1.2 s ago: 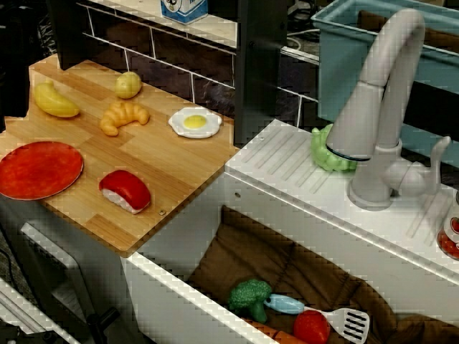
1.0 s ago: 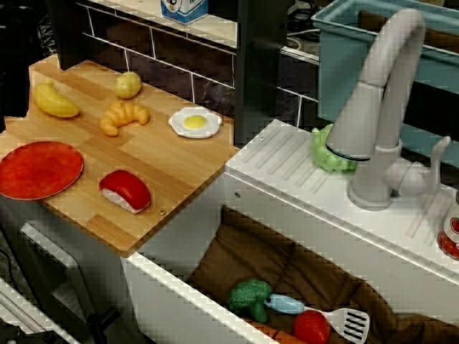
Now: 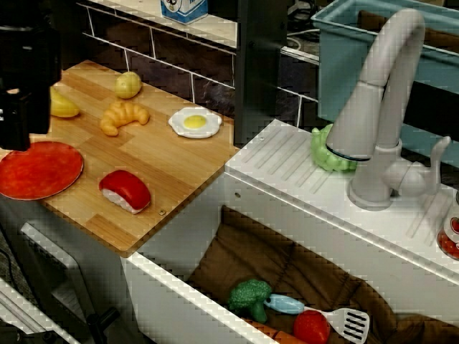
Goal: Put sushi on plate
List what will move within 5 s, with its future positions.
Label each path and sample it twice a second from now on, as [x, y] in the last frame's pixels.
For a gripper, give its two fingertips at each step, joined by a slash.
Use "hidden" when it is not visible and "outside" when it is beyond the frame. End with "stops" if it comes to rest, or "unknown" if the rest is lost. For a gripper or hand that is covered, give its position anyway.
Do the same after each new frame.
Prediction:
red and white sushi piece: [125, 191] [125, 191] [125, 191] [125, 191] [125, 191] [125, 191] [125, 191] [125, 191] [124, 191] [122, 190] [101, 154]
black robot gripper: [17, 148]/[39, 132] [48, 163]/[71, 141] [78, 178]/[102, 149] [95, 181]/[120, 150] [100, 184]/[134, 156] [104, 189]/[146, 163] [117, 196]/[154, 170] [119, 205]/[153, 179] [118, 209]/[148, 185] [117, 212]/[143, 190] [92, 176]/[122, 156]

